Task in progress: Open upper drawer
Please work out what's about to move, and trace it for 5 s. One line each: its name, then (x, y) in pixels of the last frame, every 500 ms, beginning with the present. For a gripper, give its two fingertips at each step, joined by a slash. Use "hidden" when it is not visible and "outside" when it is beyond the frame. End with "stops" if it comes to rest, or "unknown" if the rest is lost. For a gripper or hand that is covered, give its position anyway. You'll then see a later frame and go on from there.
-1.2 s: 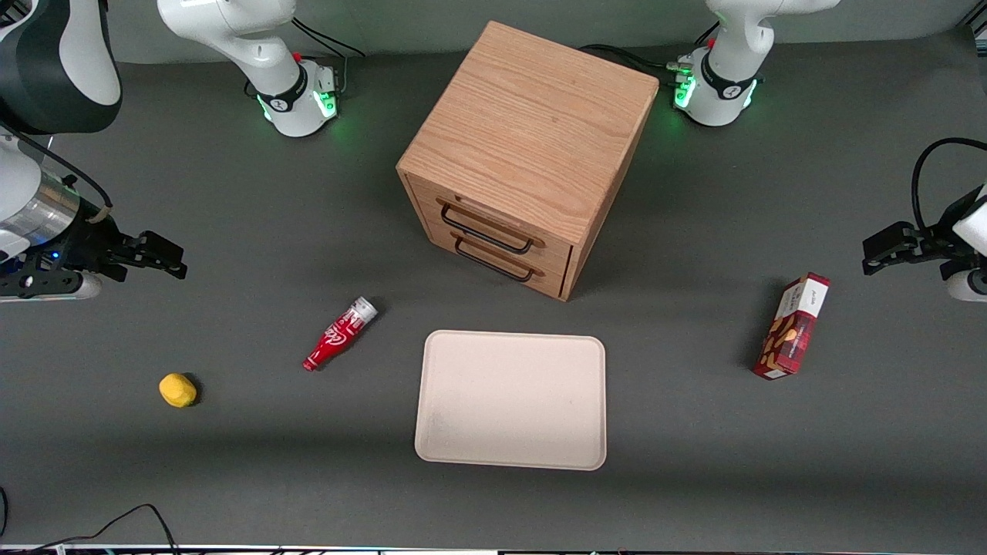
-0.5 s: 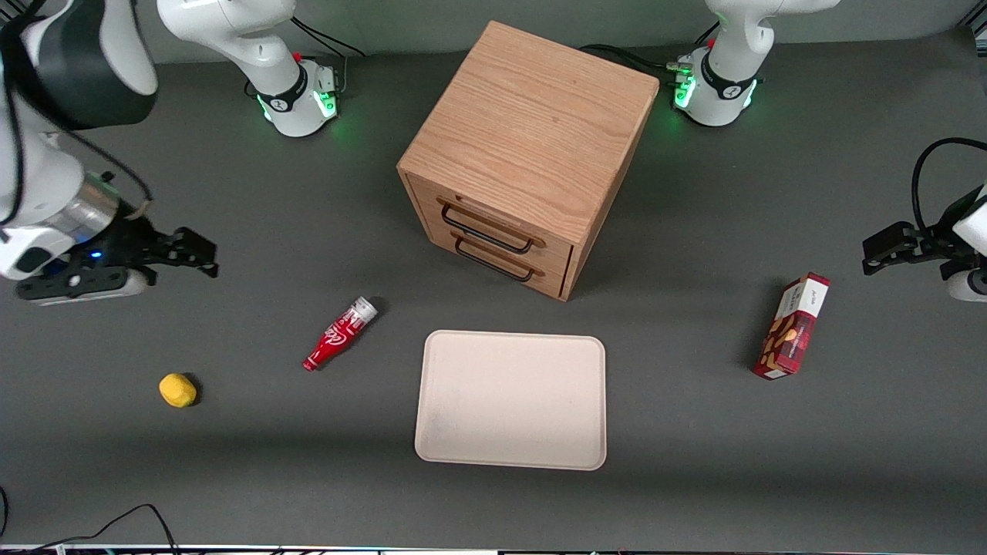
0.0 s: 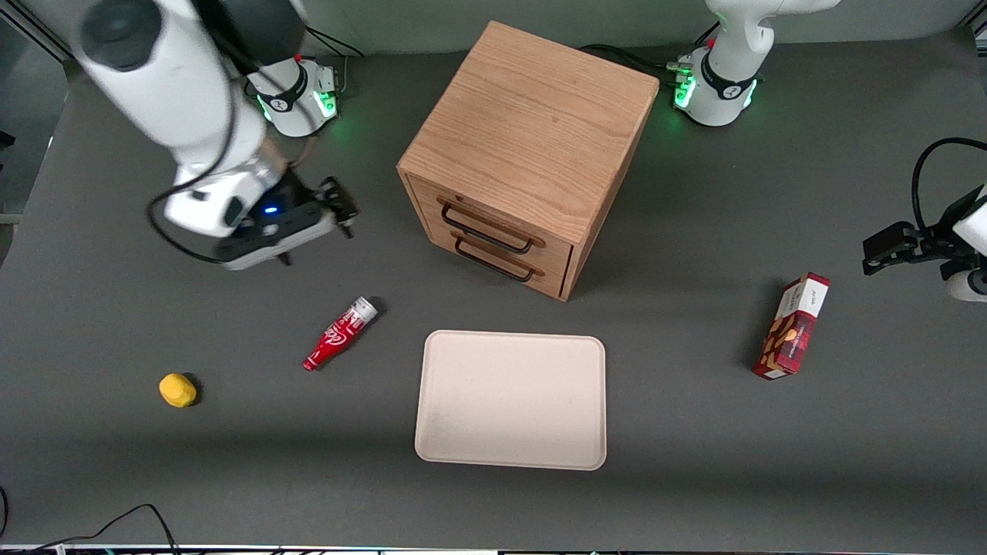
wooden upper drawer with black handle: (520, 168) (520, 168) (520, 168) (520, 168) (520, 168) (520, 168) (520, 168) (520, 168) (520, 168) (516, 175) (500, 206)
gripper: (290, 261)/(347, 236) (408, 260)/(451, 223) (448, 266)/(478, 223) (467, 272)/(492, 228) (472, 279)/(496, 234) (462, 289)/(483, 244) (463, 285)/(482, 238) (461, 283)/(475, 234) (477, 282)/(488, 234) (479, 287)/(489, 239) (462, 329)/(475, 281)

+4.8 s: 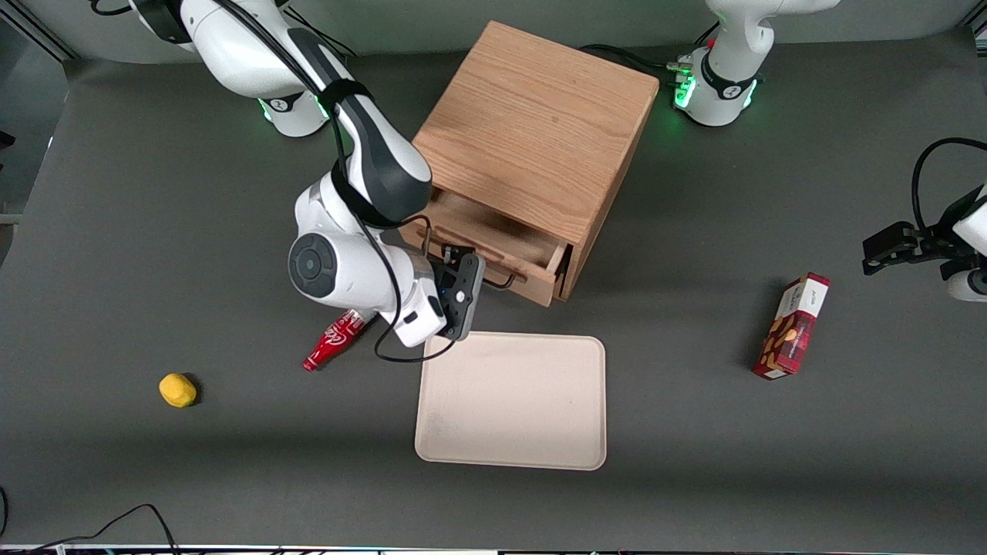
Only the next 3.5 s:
wooden upper drawer with black handle: (504, 197) (490, 225) (476, 251) (463, 276) (458, 285) stops
gripper: (468, 317)/(480, 269) (446, 351)/(461, 302) (417, 379)/(435, 330) (398, 409)/(421, 360) (389, 418)/(414, 368) (360, 405)/(396, 356) (173, 380)/(230, 348) (104, 282)/(171, 281)

